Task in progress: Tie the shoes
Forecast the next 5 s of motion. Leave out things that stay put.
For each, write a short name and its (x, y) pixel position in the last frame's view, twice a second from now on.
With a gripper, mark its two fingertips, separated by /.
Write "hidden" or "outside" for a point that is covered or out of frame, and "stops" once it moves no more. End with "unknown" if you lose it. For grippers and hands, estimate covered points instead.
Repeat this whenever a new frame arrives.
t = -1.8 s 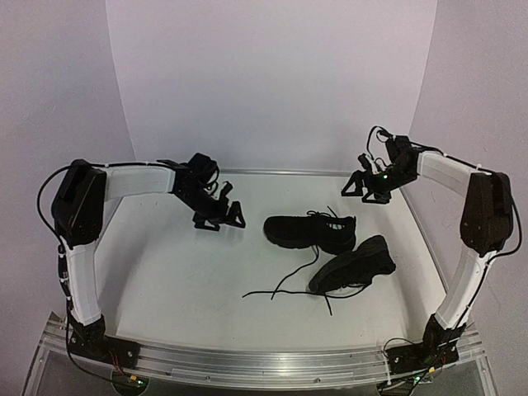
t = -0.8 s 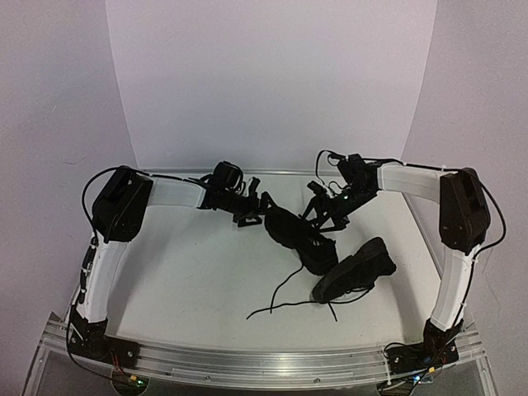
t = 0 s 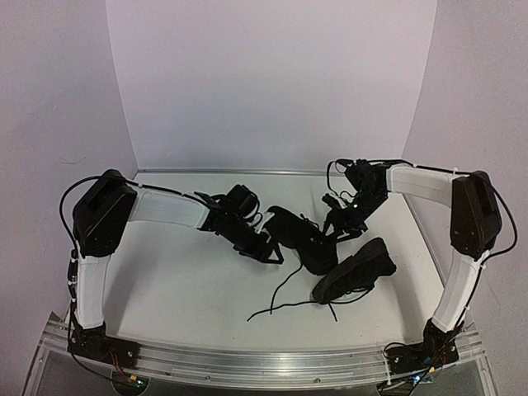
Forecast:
black lace-up shoe: (302, 239) (302, 239) (301, 239) (285, 240) (252, 261) stops
left gripper: (283, 262)/(280, 263) (282, 287)/(270, 291) (269, 287)/(266, 288) (244, 256)/(241, 257) (221, 231)/(219, 232) (223, 163)/(221, 166) (226, 156)/(224, 159) (229, 150)/(227, 153) stops
right gripper: (322, 236)/(329, 243) (324, 238)/(330, 245) (326, 242)/(328, 244) (308, 243)/(311, 246) (277, 249)/(286, 253) (271, 238)/(285, 244) (269, 244)/(283, 250) (268, 249)/(280, 257) (270, 251)/(278, 257) (288, 200)/(289, 202) (307, 135)/(307, 138)

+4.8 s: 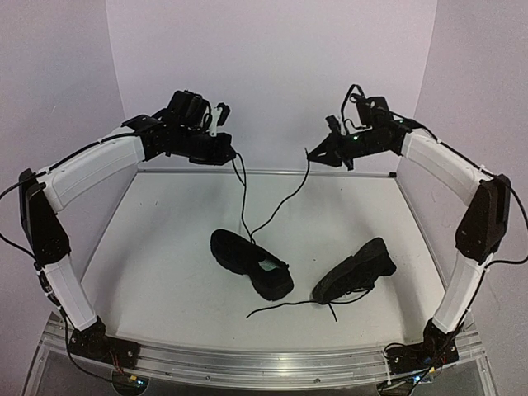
left gripper: (236, 154)/(234, 157) (228, 148)/(227, 151) (264, 166)/(262, 168) (209, 198)/(191, 206) (211, 244)/(195, 252) (226, 227)/(210, 236) (218, 187)/(214, 191) (240, 181)/(238, 185) (243, 172)/(242, 176) (236, 172)/(235, 175) (222, 179)/(221, 182)
right gripper: (307, 156)/(308, 159) (305, 114)/(306, 117) (288, 118)/(289, 121) (223, 163)/(224, 166) (217, 176)/(219, 180) (225, 170)/(226, 173) (235, 164)/(236, 167) (235, 157)/(236, 160) (236, 160)/(237, 163) (247, 160)/(257, 171) (281, 198)/(292, 204)

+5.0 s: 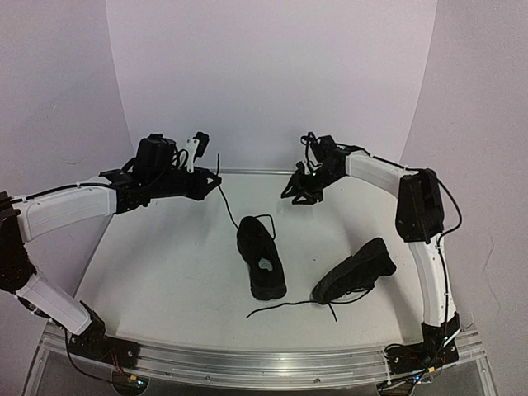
left gripper: (222, 179)/(221, 182) (219, 182)/(218, 185) (219, 182)/(218, 185) (217, 184)/(216, 187) (212, 181)/(211, 184) (206, 176)/(205, 179) (193, 182)/(192, 186) (202, 204)/(201, 207) (211, 226)/(210, 229) (211, 231)/(209, 233) (208, 233)/(206, 236)
right gripper: (281, 196)/(292, 203) (273, 216)/(284, 220) (267, 219)/(279, 223) (268, 222)/(273, 224) (263, 197)/(265, 199) (256, 162)/(257, 165) (217, 196)/(219, 200) (233, 207)/(238, 211) (250, 219)/(257, 223) (249, 228)/(254, 232) (246, 238)/(250, 241)

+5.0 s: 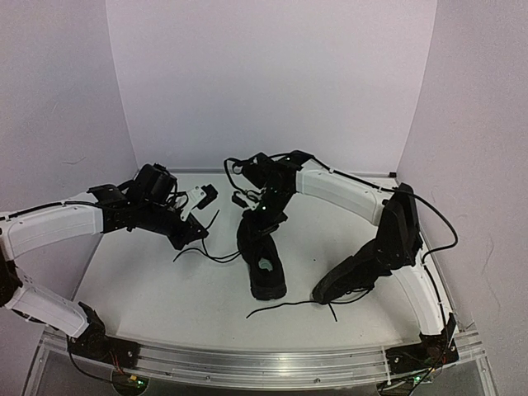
left gripper: (208, 233)/(206, 236) (217, 235)/(215, 237) (229, 240)/(227, 242) (242, 246)/(240, 248) (247, 249)/(246, 251) (252, 255)/(250, 258) (256, 255)/(255, 257) stops
right gripper: (246, 238)/(250, 241) (249, 226)/(255, 231) (251, 223)/(258, 228) (253, 223)/(260, 227) (255, 223)/(262, 227) (259, 223)/(265, 227) (262, 223)/(268, 227) (274, 221)/(283, 225) (273, 225)/(282, 230) (267, 234)/(272, 237) (266, 236)/(268, 238)

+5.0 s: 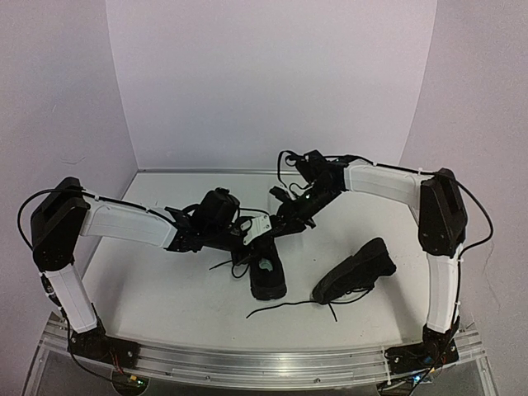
left gripper: (257, 254)/(256, 257) (257, 254)/(256, 257) (234, 253)/(225, 257) (220, 257)/(208, 262) (217, 265)/(212, 268) (194, 252)/(191, 253) (163, 246)/(160, 247) (151, 257)/(148, 258) (156, 262)/(152, 262) (190, 250)/(175, 249) (215, 241)/(192, 240)
right gripper: (266, 236)/(268, 238) (265, 236)/(267, 238) (273, 229)/(274, 232) (278, 225)/(280, 229) (282, 224)/(284, 226) (314, 217)/(316, 220) (361, 219)/(363, 222) (378, 232)/(380, 234) (380, 239)/(382, 242) (347, 226)/(357, 232) (316, 226)/(330, 234)

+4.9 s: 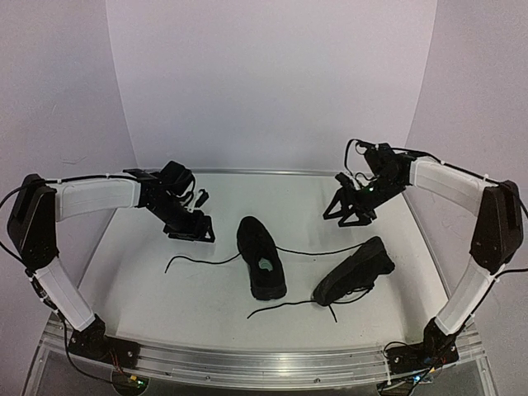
left gripper: (214, 241)/(192, 240) (218, 240)/(192, 240) (213, 234)/(190, 239) (213, 242)/(198, 249) (226, 254)/(214, 258) (236, 255)/(229, 257) (241, 251)/(238, 253) (245, 239)/(243, 241) (250, 230)/(248, 232) (254, 227)/(252, 229) (256, 226)/(254, 229)
right gripper: (323, 217)/(338, 225) (294, 252)/(306, 259) (271, 275)/(280, 281) (268, 260)/(281, 264) (276, 234)/(292, 237) (282, 221)/(298, 227) (285, 219)/(300, 225) (281, 216)/(293, 222) (271, 215)/(280, 219) (258, 219)/(265, 223) (253, 222)/(258, 226)

